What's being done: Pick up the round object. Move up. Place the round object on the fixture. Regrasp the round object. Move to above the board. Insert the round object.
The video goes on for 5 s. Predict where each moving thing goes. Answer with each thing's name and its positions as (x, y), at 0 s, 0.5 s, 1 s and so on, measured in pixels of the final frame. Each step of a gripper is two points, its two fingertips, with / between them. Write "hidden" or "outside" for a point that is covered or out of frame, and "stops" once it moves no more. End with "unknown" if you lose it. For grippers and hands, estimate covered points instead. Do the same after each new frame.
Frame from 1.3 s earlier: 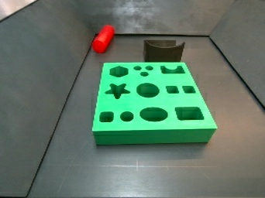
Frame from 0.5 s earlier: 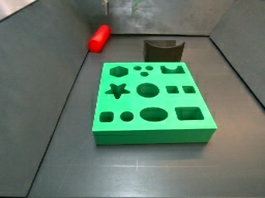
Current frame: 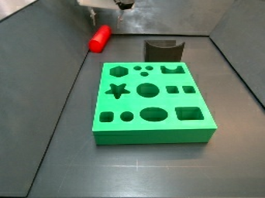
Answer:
red cylinder: (100, 39) (100, 39) (101, 39) (101, 39) (104, 39) (105, 38) (105, 34) (104, 26) (103, 16) (102, 7) (100, 1)
gripper: (118, 27)/(98, 25) (118, 34)/(99, 31) (118, 40)/(99, 37) (118, 41)/(99, 38) (114, 40)/(105, 39) (114, 39)/(105, 38) (114, 35)/(106, 34) (113, 27)/(104, 26) (114, 19)/(104, 19) (113, 10)/(103, 9) outside

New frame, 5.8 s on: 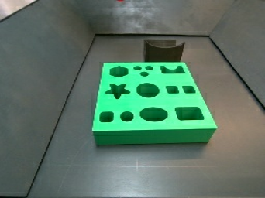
red cylinder: (120, 0) (134, 0) (148, 0) (156, 0) (161, 3) (163, 16) (166, 29) (167, 36) (165, 38) stops
gripper: outside outside outside (162, 2)/(150, 2) (171, 3)/(159, 2) (170, 20)/(158, 20) (168, 42)/(157, 41) (168, 47)/(158, 47) (177, 43)/(153, 42) (180, 24)/(155, 23) (187, 10)/(159, 7)

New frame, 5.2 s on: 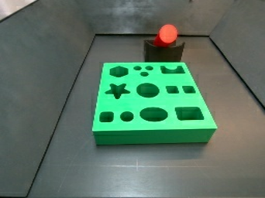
red cylinder: (165, 38) (165, 38) (165, 38) (165, 38) (165, 38) (165, 38) (165, 38) (165, 38) (165, 38) (167, 35) (175, 18)
gripper: (192, 0)/outside outside outside outside outside outside outside (184, 19)/(156, 18) (181, 38)/(155, 38) (177, 36)/(165, 36) (184, 15)/(171, 15)

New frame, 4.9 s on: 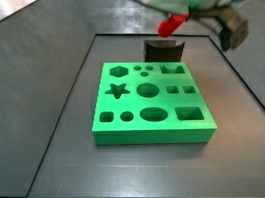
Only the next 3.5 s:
red cylinder: (174, 22) (177, 4) (173, 0) hidden (136, 1) (134, 2) (140, 13) (146, 35)
gripper: (183, 19)/(170, 19) outside outside outside outside outside outside (161, 16)/(137, 16)

